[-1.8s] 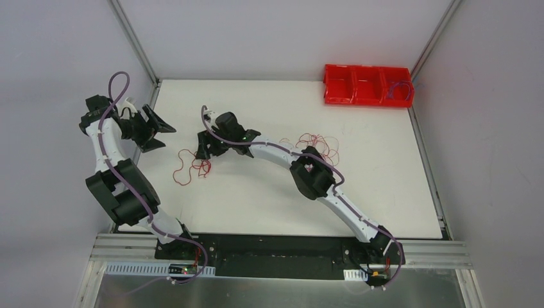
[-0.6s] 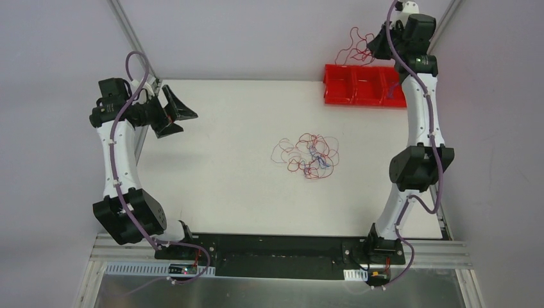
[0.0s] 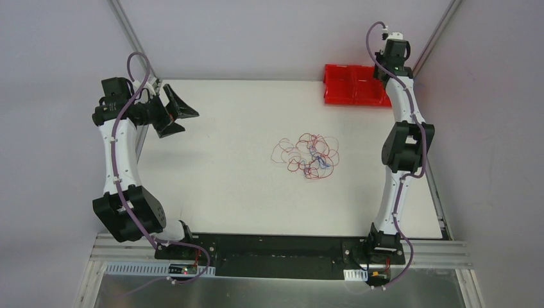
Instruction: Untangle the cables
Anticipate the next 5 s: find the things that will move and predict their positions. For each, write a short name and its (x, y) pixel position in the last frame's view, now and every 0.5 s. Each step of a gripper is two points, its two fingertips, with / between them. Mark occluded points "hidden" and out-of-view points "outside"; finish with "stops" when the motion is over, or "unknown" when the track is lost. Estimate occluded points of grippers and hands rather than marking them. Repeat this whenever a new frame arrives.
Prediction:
thin pink cable: (296, 151) (296, 151) (296, 151) (296, 151) (296, 151) (296, 151) (296, 151) (296, 151) (296, 151) (294, 148) (251, 100)
robot's left gripper: (184, 127)/(198, 113) (185, 128)/(198, 113) (184, 128)/(198, 113) (184, 128)/(198, 113) (186, 129)/(200, 114) (216, 121)/(236, 120) (283, 147)/(291, 158) (290, 148)/(294, 159) (277, 130)/(283, 143) (281, 140)/(281, 140) (204, 48)/(205, 48)
robot's right gripper: (381, 72)/(382, 72) (389, 64)/(389, 64) (394, 62)/(394, 62) (378, 73)/(378, 73) (358, 77)/(376, 79) (338, 87)/(356, 87) (325, 152)/(334, 153) (321, 156)/(329, 159) (322, 158)/(327, 160) (325, 160)/(327, 161) (328, 164)/(329, 164)

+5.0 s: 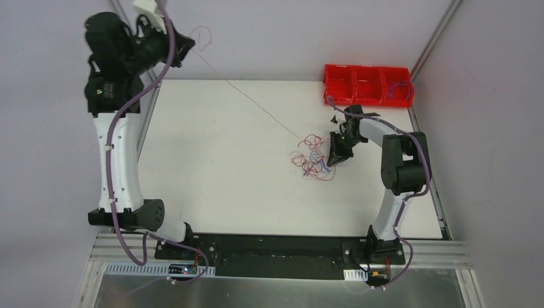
thin pink cable: (246, 95) (230, 87) (200, 97) (194, 106) (208, 143) (204, 156) (207, 167) (236, 173) (244, 174) (244, 175) (247, 178)
red and blue cable bundle: (316, 165) (318, 177) (321, 175) stops
robot's left gripper: (195, 41)/(196, 41) (144, 3)/(144, 3) (76, 0)/outside (145, 35)/(145, 35) (213, 105)/(213, 105) (189, 148)/(190, 148) (198, 168)/(199, 168) (244, 176)/(247, 175) (229, 157)/(234, 154) (226, 168)/(228, 166) (241, 172)/(241, 172)
robot's right gripper: (329, 165)/(329, 165) (328, 169)/(331, 170) (337, 172)/(340, 172) (335, 166)/(344, 164) (322, 152)/(333, 150) (313, 154)/(323, 152) (301, 155)/(316, 150) (272, 173)/(281, 153) (256, 178)/(264, 160) (241, 175)/(259, 170) (236, 165)/(251, 165)

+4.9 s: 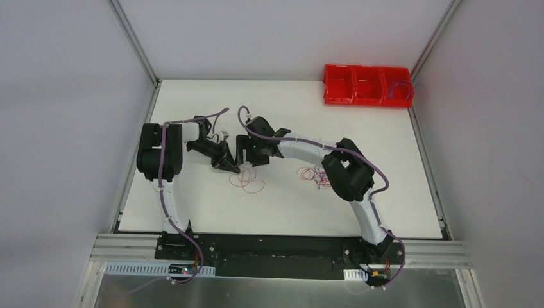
thin pink cable: (246, 178) (247, 179) (247, 179) (248, 180) (269, 166) (306, 99) (329, 83) (336, 85) stops
robot's left gripper: (239, 171)/(239, 171) (238, 172)/(238, 172) (223, 168)/(223, 168) (208, 161)/(208, 161) (207, 159)/(207, 158) (211, 156)/(211, 156) (213, 147)/(213, 146) (214, 146)/(214, 146) (214, 144)/(214, 144) (214, 144)/(214, 143) (225, 146)/(231, 140)
robot's right gripper: (236, 165)/(252, 165) (241, 166)/(252, 165) (240, 169)/(254, 165) (241, 169)/(248, 166) (265, 160)/(265, 160) (309, 78)/(309, 78) (331, 56)/(331, 56) (345, 53)/(345, 53) (349, 54)/(352, 54) (338, 70)/(356, 68) (327, 73)/(351, 68)

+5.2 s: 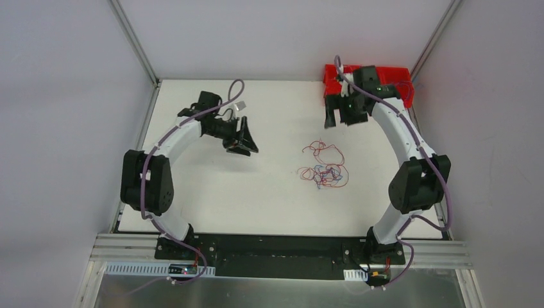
red cable: (325, 154) (325, 154) (325, 154) (325, 153) (319, 150) (310, 132) (300, 117) (292, 108) (286, 106) (297, 115) (305, 117)
thin pink cable: (319, 169) (319, 169) (320, 169) (321, 168) (317, 165) (314, 161) (312, 157) (309, 156) (309, 155) (309, 157) (309, 162)
robot's left gripper: (250, 153)/(257, 150) (299, 163)/(303, 165) (312, 163)/(315, 168) (310, 166)/(313, 172) (286, 144)/(291, 152) (284, 118)/(289, 133) (280, 134)/(287, 146) (288, 116)/(297, 129) (300, 99)/(310, 109) (311, 94)/(312, 95) (285, 94)/(295, 106)
robot's right gripper: (326, 125)/(347, 122) (331, 170)/(347, 170) (339, 172)/(349, 173) (341, 173)/(341, 173) (332, 157)/(332, 157) (307, 127)/(307, 127) (303, 80)/(303, 80) (293, 78)/(293, 78) (289, 78)/(289, 78) (301, 89)/(301, 89) (314, 87)/(314, 87)

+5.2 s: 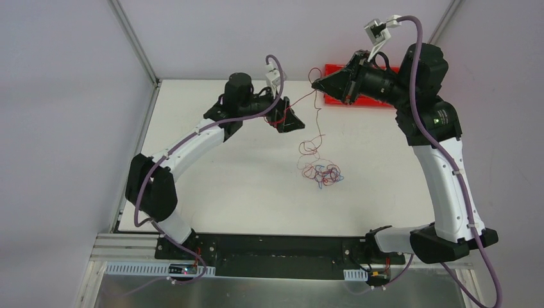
red cable: (305, 115) (304, 119) (305, 108) (290, 100) (273, 109) (273, 118) (279, 107) (286, 94) (294, 87) (301, 85) (306, 85)
thin pink cable: (311, 162) (312, 160) (329, 148) (315, 141) (302, 151) (295, 153) (299, 147) (304, 140) (309, 136) (312, 136) (305, 140)
robot's left gripper: (295, 112)/(305, 125) (322, 116)/(327, 127) (316, 70)/(316, 71) (283, 51)/(283, 51) (283, 89)/(284, 89) (284, 85)/(284, 85) (277, 74)/(278, 73) (247, 118)/(259, 122) (277, 150)/(285, 160) (292, 114)/(304, 125) (301, 120)/(301, 120)
robot's right gripper: (313, 84)/(313, 84) (306, 88)/(306, 88) (312, 94)/(312, 94) (306, 104)/(306, 104) (284, 119)/(297, 106) (270, 119)/(285, 103) (275, 106)/(275, 106) (287, 82)/(287, 82) (296, 75)/(296, 75) (298, 73)/(298, 73) (304, 69)/(304, 69)

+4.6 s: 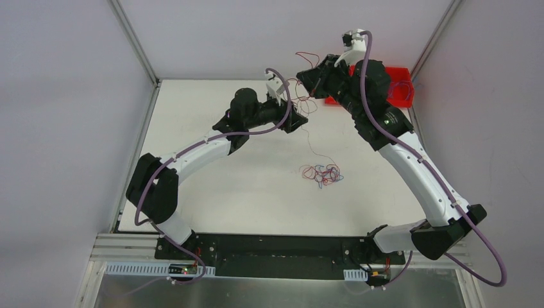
red cable: (303, 85) (307, 85) (355, 31) (338, 39) (366, 47) (372, 50) (378, 47) (384, 51) (385, 54) (373, 77) (369, 84)
thin pink cable: (313, 136) (303, 142) (288, 156) (286, 167) (295, 178) (301, 183) stops
robot's left gripper: (296, 109)/(307, 119) (296, 132)/(296, 133) (274, 162)/(274, 162) (270, 161)/(270, 161) (264, 160)/(272, 165) (262, 154)/(273, 160) (259, 150)/(271, 155) (259, 152)/(270, 156) (257, 151)/(269, 154) stops
robot's right gripper: (298, 74)/(298, 74) (311, 67)/(311, 67) (350, 22)/(350, 22) (356, 15)/(356, 15) (368, 33)/(368, 33) (375, 38)/(375, 38) (387, 34)/(387, 34) (398, 29)/(398, 29) (396, 36)/(396, 36) (375, 59)/(375, 59) (366, 73)/(372, 77)

